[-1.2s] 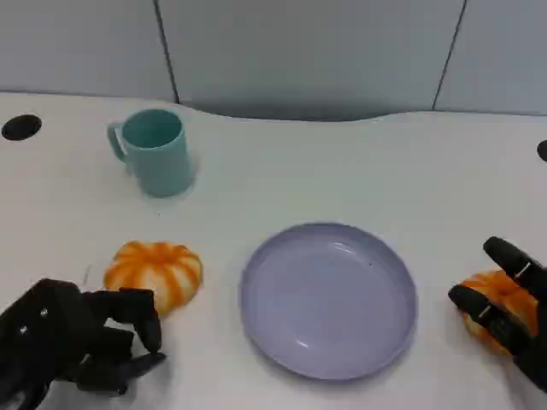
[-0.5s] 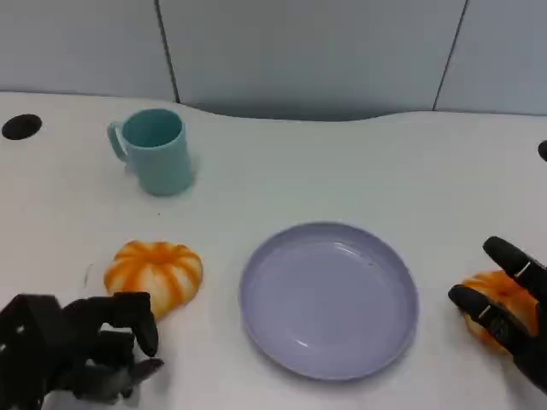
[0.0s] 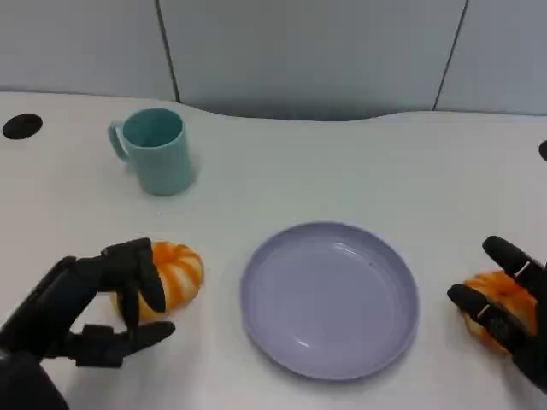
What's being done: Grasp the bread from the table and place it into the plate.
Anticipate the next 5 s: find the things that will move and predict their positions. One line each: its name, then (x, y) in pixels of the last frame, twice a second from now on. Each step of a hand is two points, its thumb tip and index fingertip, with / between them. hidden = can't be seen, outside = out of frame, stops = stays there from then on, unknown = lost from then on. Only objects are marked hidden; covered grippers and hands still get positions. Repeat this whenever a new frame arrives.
orange striped bread: (155, 279) (155, 279) (155, 279) (155, 279) (156, 274) (157, 270) (156, 269) (165, 255) (220, 228) (267, 217) (285, 235)
left black robot hand: (174, 326)/(160, 310) (156, 315)/(181, 280) (137, 333)/(212, 228) (148, 309)/(204, 240) (155, 301)/(199, 241) (158, 297)/(193, 237) (160, 293)/(186, 239) (168, 280)/(191, 227) (219, 264)/(250, 204) (258, 260)/(302, 199) (266, 273)/(327, 222)

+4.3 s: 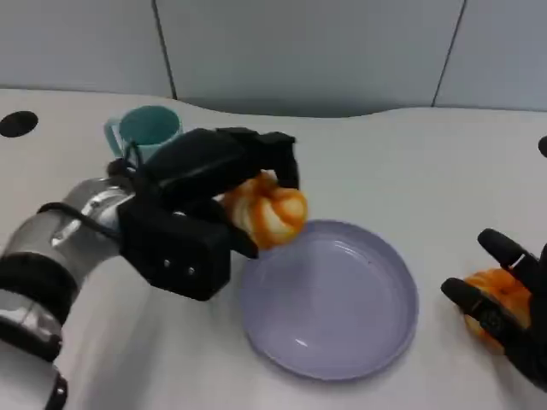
orange striped bread: (260, 210) (278, 228) (296, 246) (314, 264) (331, 283) (348, 301) (351, 305) stops
left black robot hand: (256, 255)/(292, 190) (263, 268)/(317, 212) (270, 281)/(342, 235) (277, 294)/(368, 258) (278, 288)/(371, 237) (280, 282)/(375, 217) (202, 257)/(275, 166) (140, 313)/(182, 228) (155, 341)/(156, 323) (182, 350)/(164, 343) (183, 342)/(165, 333)

